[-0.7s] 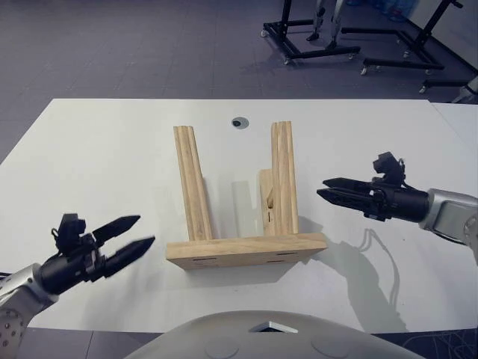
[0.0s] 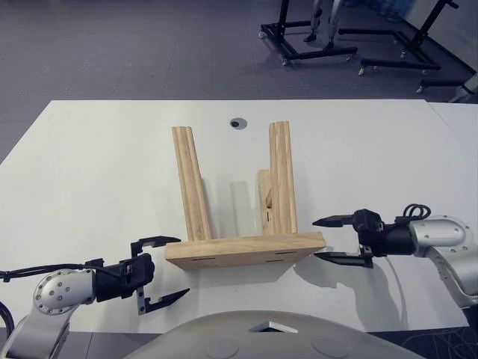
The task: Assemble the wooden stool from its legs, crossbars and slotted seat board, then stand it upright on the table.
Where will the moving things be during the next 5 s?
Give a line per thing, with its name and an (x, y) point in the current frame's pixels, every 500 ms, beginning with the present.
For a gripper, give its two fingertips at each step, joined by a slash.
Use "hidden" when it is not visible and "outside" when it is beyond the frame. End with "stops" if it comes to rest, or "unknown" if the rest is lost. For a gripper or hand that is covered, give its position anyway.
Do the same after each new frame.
wooden stool: (240, 214) (238, 213) (235, 212) (235, 211) (246, 206) (249, 201) (246, 195) (243, 185) (240, 168) (237, 153) (235, 140)
left gripper: (181, 240)/(190, 289) (184, 244)/(191, 282) (187, 248)/(192, 275) (187, 248)/(191, 265) (176, 235)/(181, 242) (164, 214)/(165, 214) (150, 186)/(145, 181) (152, 178)/(146, 175) (177, 197)/(180, 209) (187, 197)/(199, 216) (173, 166)/(197, 181)
right gripper: (312, 224)/(314, 254) (304, 227)/(304, 254) (295, 231)/(293, 253) (293, 232)/(290, 250) (319, 228)/(316, 235) (326, 211)/(323, 211) (321, 187)/(319, 180) (308, 182)/(307, 176) (283, 208)/(281, 211) (272, 206)/(266, 216) (280, 163)/(266, 174)

